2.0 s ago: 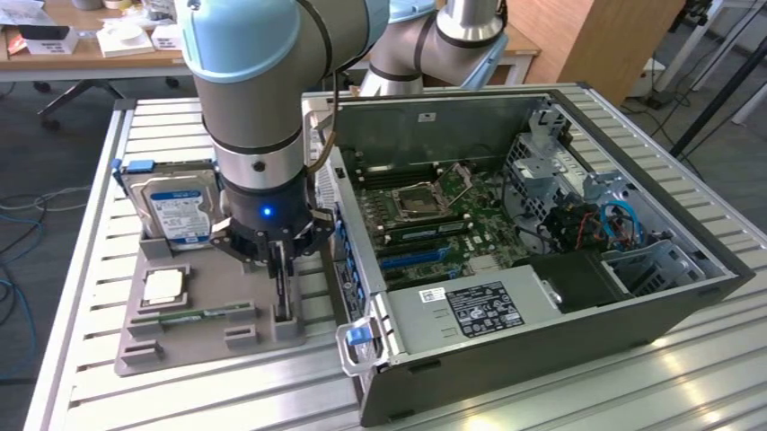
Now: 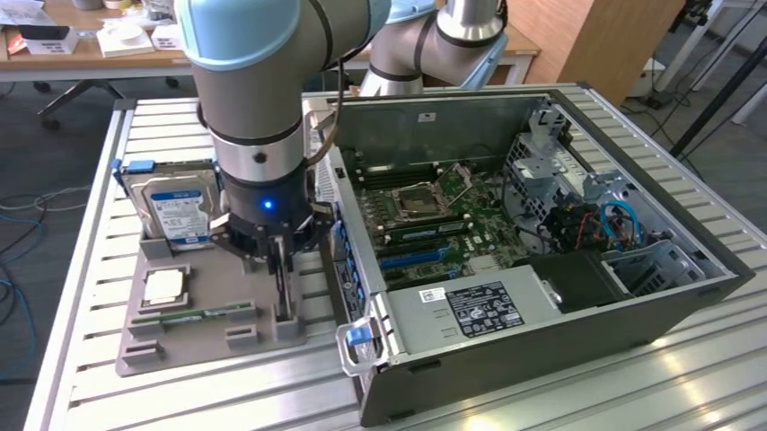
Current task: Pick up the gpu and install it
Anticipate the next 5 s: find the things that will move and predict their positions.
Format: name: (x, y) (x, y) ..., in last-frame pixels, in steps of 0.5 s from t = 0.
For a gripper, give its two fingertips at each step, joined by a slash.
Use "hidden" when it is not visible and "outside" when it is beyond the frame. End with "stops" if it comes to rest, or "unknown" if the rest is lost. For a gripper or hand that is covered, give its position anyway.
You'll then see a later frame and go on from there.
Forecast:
graphics card: (279, 262) (279, 256) (278, 250) (277, 241) (276, 231) (275, 218) (273, 205) (272, 192) (271, 180) (269, 167) (268, 155)
gripper: (288, 268)/(274, 270) (287, 262)/(273, 264) (287, 255)/(272, 257) (286, 246)/(271, 248) (284, 234)/(269, 236) (283, 220)/(268, 222) (282, 206)/(266, 208) (281, 190)/(264, 192) (279, 174)/(262, 176) (278, 158)/(260, 159) (277, 147)/(258, 148)

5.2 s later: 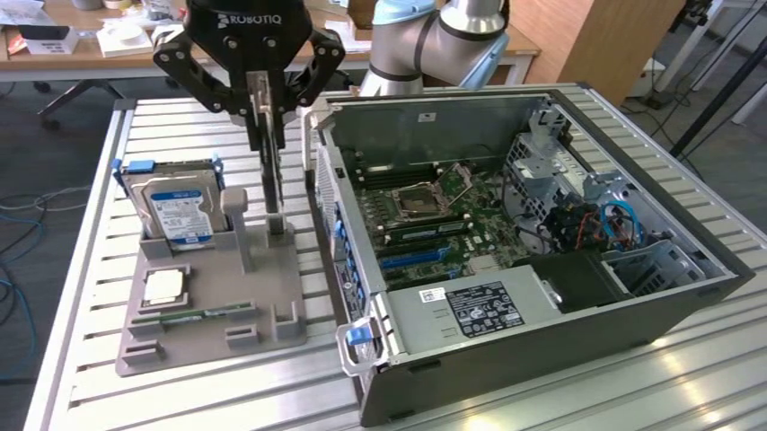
graphics card: (267, 150) (279, 149) (291, 148) (303, 147) (315, 146) (341, 144) (365, 142) (387, 139) (406, 137) (424, 135) (441, 133)
gripper: (277, 145)/(258, 146) (277, 144)/(258, 145) (284, 143)/(265, 145) (300, 142)/(281, 143) (320, 139)/(302, 140) (344, 136)/(326, 138) (366, 134)/(350, 135) (389, 131)/(372, 132) (410, 129)/(394, 130) (431, 127)/(415, 128) (451, 125)/(436, 126)

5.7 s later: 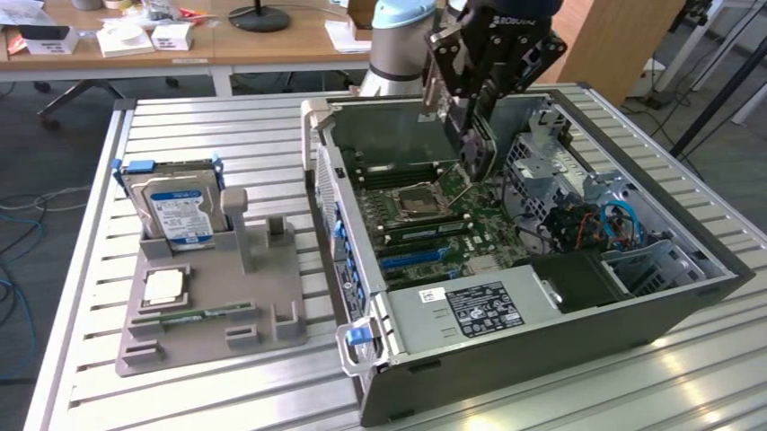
graphics card: (466, 131) (478, 128) (486, 127) (491, 126) (493, 126) (494, 126) (494, 126) (494, 126) (491, 124) (487, 123) (484, 121)
gripper: (476, 123)/(462, 124) (489, 122)/(475, 123) (500, 121)/(487, 122) stops

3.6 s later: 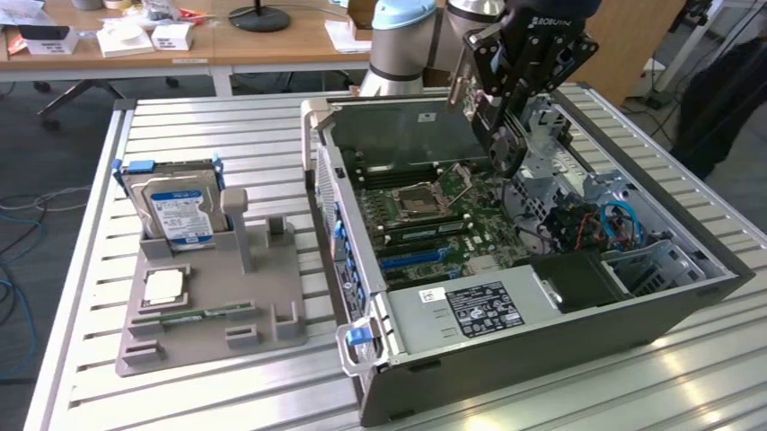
graphics card: (494, 126) (490, 124) (487, 123) (483, 121) (480, 120) (476, 119) (473, 119) (471, 119) (469, 120) stops

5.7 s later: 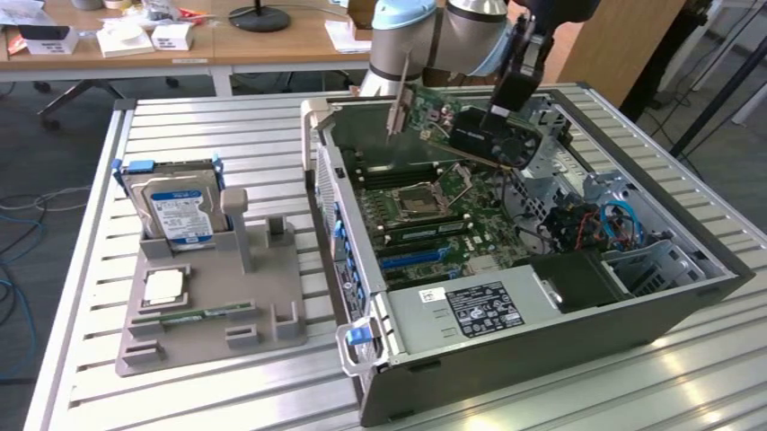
graphics card: (463, 126) (462, 127) (461, 129) (461, 132) (461, 134) (461, 136) (464, 137) stops

